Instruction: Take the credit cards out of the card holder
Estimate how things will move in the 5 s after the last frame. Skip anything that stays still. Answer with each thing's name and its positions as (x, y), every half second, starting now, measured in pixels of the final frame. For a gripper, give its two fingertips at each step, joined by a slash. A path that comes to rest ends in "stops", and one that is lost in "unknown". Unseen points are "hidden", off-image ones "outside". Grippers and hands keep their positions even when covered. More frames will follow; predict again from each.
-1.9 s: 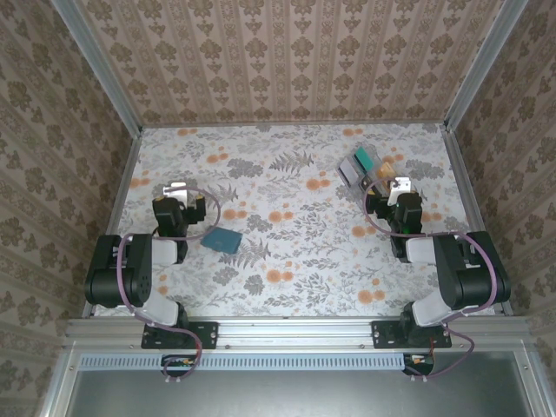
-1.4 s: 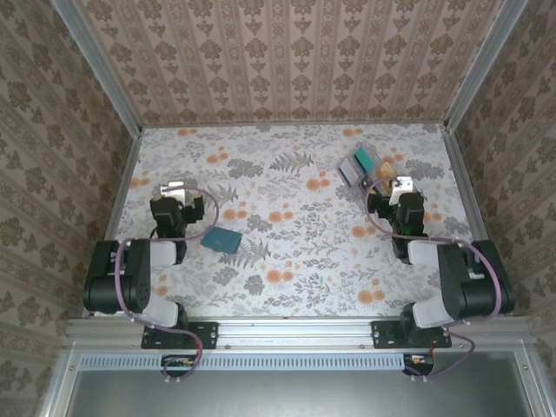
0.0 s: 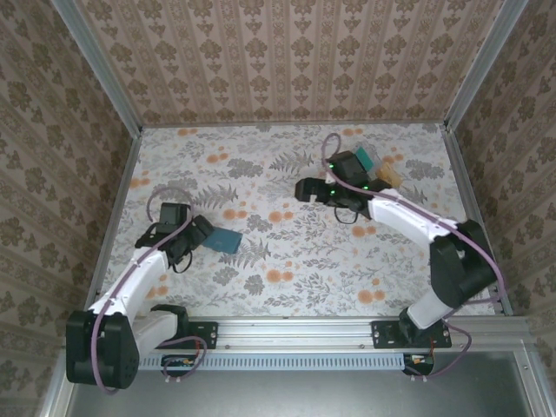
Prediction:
teal card holder: (222, 240) (229, 233) (237, 226) (241, 224) (242, 225) (248, 228) (257, 232) (266, 236) (268, 236) (264, 233) (246, 228)
robot's left gripper: (183, 248)/(204, 228) (205, 251)/(218, 236) (219, 241)/(226, 233) (227, 227)/(234, 221) (225, 230)/(232, 223) (228, 232)/(235, 225) (240, 234)/(250, 225) (250, 242)/(260, 232) (253, 238)/(261, 230) (256, 233)/(258, 231) (238, 221)/(239, 221)
robot's right gripper: (300, 191)/(326, 195) (267, 205)/(284, 207) (262, 214)/(276, 217) (253, 209)/(263, 211) (247, 221)/(257, 221) (259, 228)/(268, 227) (275, 232)/(286, 231) (275, 233)/(283, 233) (273, 233)/(281, 234) (273, 232)/(282, 233) (289, 203)/(312, 204)

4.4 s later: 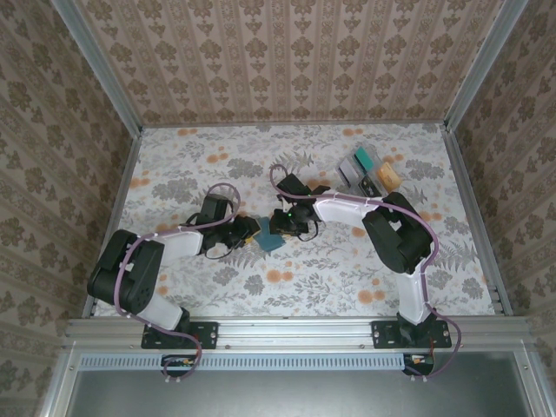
teal card holder: (267, 235) (252, 228) (222, 227) (235, 233) (238, 234) (238, 234) (264, 232) (267, 232) (269, 232) stops
robot's left gripper: (255, 234)/(260, 230) (243, 224)/(245, 223) (220, 217)/(222, 217) (233, 220)/(252, 225) (213, 230)/(234, 223) (224, 233)/(235, 228) (250, 235)/(259, 231) (241, 232)/(250, 226) (242, 231)/(250, 225) (252, 233)/(259, 227) (258, 230)/(262, 227)
robot's right gripper: (273, 233)/(281, 234) (281, 208)/(300, 209) (300, 205)/(329, 206) (309, 203)/(338, 208) (296, 212)/(320, 217) (289, 211)/(312, 216) (289, 213)/(310, 218) (273, 226)/(288, 226) (268, 230)/(280, 228) stops

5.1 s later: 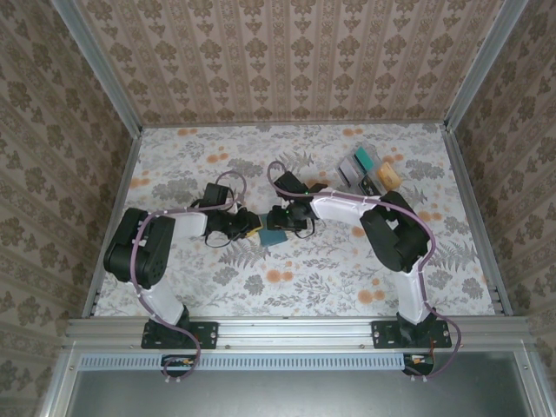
robot's left gripper: (259, 229)/(262, 227) (263, 225)/(263, 224) (266, 225)/(266, 225) (266, 225)/(266, 225) (264, 225)/(264, 225) (267, 229)/(267, 229) (269, 228)/(269, 228) (269, 230)/(269, 230) (269, 229)/(269, 229) (258, 230)/(264, 227) (237, 221)/(260, 211)
robot's right gripper: (272, 227)/(284, 228) (278, 223)/(293, 226) (276, 224)/(289, 227) (275, 227)/(288, 229) (288, 224)/(299, 224) (276, 228)/(288, 229) (277, 230)/(287, 230) (282, 233)/(289, 233) (286, 231)/(287, 231) (297, 234)/(303, 234) (286, 230)/(292, 231)

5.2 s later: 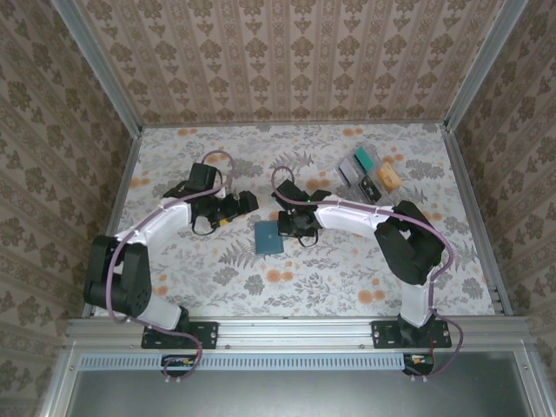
teal card holder: (268, 237) (270, 235) (272, 233) (281, 233) (290, 233) (292, 234) stops
robot's left gripper: (232, 219)/(255, 208) (227, 229)/(250, 217) (226, 239)/(248, 226) (240, 230)/(260, 218) (267, 229)/(280, 224) (270, 232)/(283, 228) (273, 235)/(284, 232) (271, 236)/(284, 232) (273, 236)/(286, 232) (278, 235)/(289, 232) (277, 236)/(289, 232)
robot's right gripper: (287, 231)/(289, 231) (282, 220)/(282, 220) (279, 217)/(279, 217) (316, 222)/(316, 222) (326, 226)/(326, 226) (327, 230)/(328, 230) stops

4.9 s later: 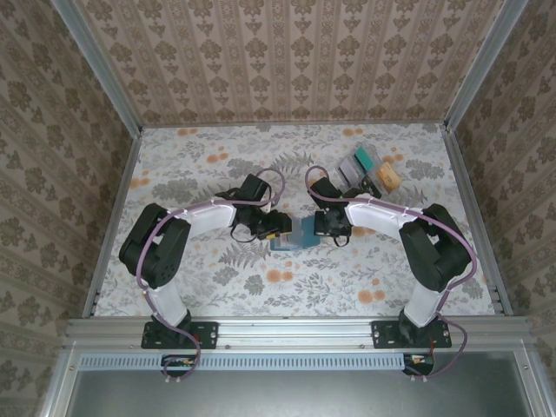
robot's left gripper: (279, 235)/(290, 232) (273, 234)/(285, 232) (275, 235)/(287, 232) (277, 235)/(289, 232) (280, 236)/(290, 234) (290, 232)/(299, 231) (305, 230)/(316, 227) (304, 232)/(311, 231) (272, 222)/(279, 220) (275, 231)/(279, 229) (275, 232)/(279, 231)
robot's right gripper: (327, 231)/(327, 231) (327, 231)/(327, 231) (327, 231)/(327, 231) (327, 231)/(327, 232) (327, 232)/(327, 232) (327, 232)/(328, 232) (330, 223)/(343, 226) (327, 220)/(337, 223) (294, 227)/(300, 229) stops

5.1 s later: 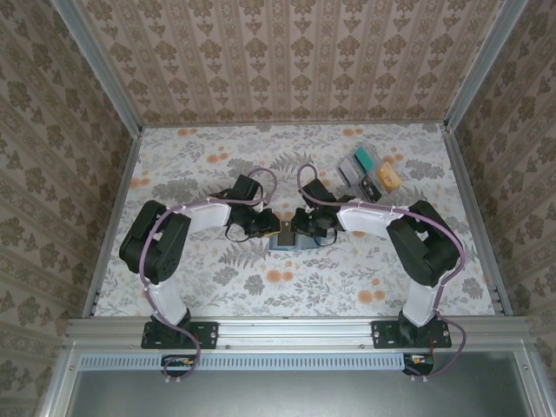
black credit card: (286, 233) (286, 233) (286, 233) (288, 234) (289, 235) (291, 234) (293, 234) (298, 232) (307, 222) (306, 203) (303, 194)
robot's left gripper: (275, 232)/(279, 231) (275, 232)/(279, 231) (275, 232)/(279, 231) (275, 232)/(279, 231) (279, 229)/(283, 228) (280, 231)/(283, 231) (280, 231)/(283, 231) (280, 232)/(283, 231) (277, 226)/(287, 224) (284, 201)/(294, 195) (303, 185)/(303, 185)
robot's right gripper: (294, 229)/(299, 230) (292, 230)/(296, 232) (294, 230)/(295, 230) (298, 231)/(299, 232) (299, 231)/(300, 232) (300, 231)/(301, 232) (297, 230)/(303, 232) (299, 229)/(299, 230) (315, 217)/(316, 218) (313, 200)/(313, 200) (312, 188)/(313, 189)

